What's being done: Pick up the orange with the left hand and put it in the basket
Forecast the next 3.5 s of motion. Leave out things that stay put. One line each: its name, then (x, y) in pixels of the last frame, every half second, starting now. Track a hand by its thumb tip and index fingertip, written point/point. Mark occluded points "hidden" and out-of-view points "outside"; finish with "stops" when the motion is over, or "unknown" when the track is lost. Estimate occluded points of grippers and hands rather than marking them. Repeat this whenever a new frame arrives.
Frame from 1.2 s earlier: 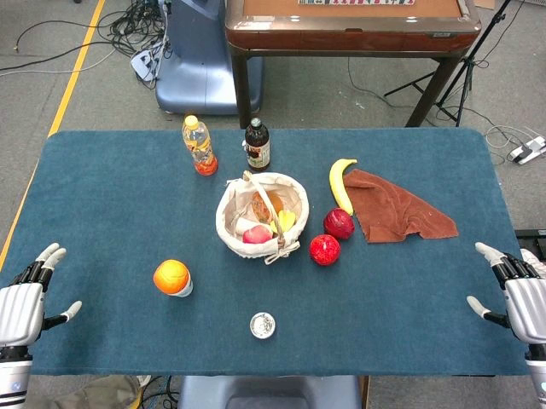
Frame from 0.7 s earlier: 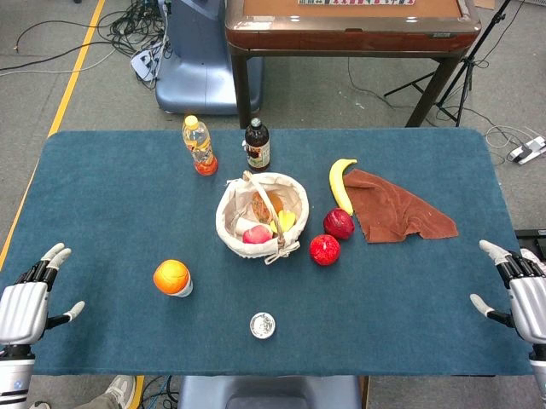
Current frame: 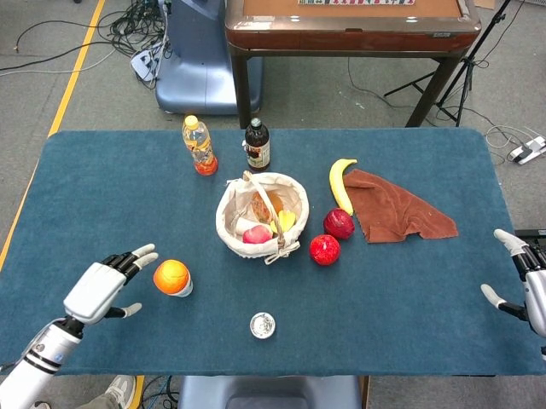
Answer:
orange: (171, 277) (171, 277) (172, 273) (180, 255) (203, 239) (229, 231) (234, 222) (247, 205)
left robot hand: (140, 306)/(156, 255) (160, 299)/(180, 256) (171, 292)/(184, 256) (180, 275)/(187, 238) (203, 259)/(209, 223) (228, 250)/(236, 215) (235, 240)/(242, 201) (227, 239)/(235, 187)

